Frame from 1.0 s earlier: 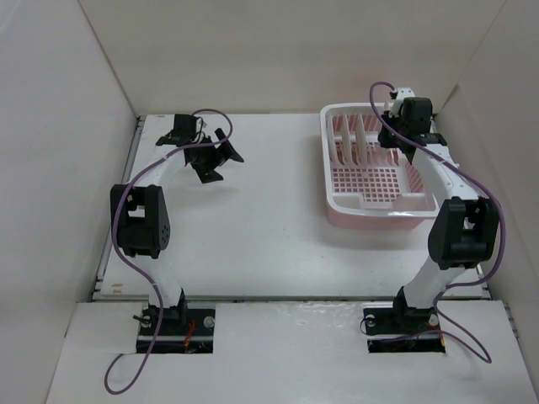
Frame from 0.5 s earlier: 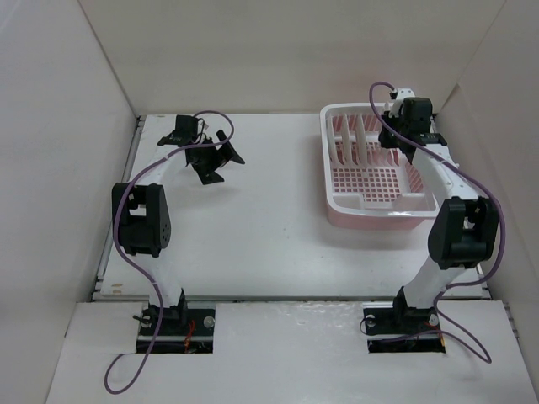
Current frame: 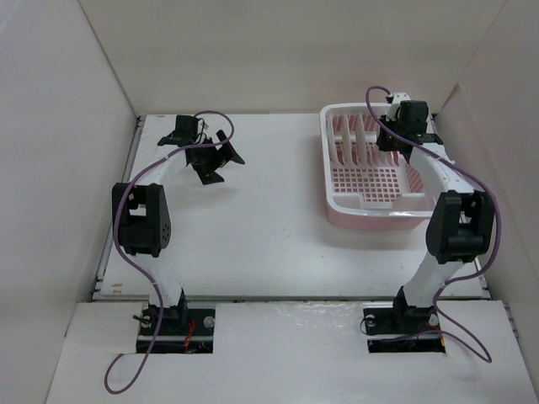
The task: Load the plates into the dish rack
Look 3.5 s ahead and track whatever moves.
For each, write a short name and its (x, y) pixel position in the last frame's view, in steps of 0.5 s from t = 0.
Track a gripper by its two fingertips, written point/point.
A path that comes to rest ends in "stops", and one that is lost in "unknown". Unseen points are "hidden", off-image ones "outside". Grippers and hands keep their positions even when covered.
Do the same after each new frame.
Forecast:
robot's left gripper: (224, 179)/(244, 162) (224, 180)/(244, 163) (225, 180)/(245, 163) (226, 181)/(245, 163) (226, 181)/(245, 164) (232, 157)/(256, 142) (182, 141)/(213, 123) (171, 183)/(201, 165)
robot's right gripper: (379, 142)/(380, 142) (379, 142)/(381, 142) (380, 142)/(381, 142) (382, 146)/(389, 145) (375, 143)/(400, 141) (390, 119)/(422, 122) (414, 161)/(452, 165) (450, 212)/(494, 220)

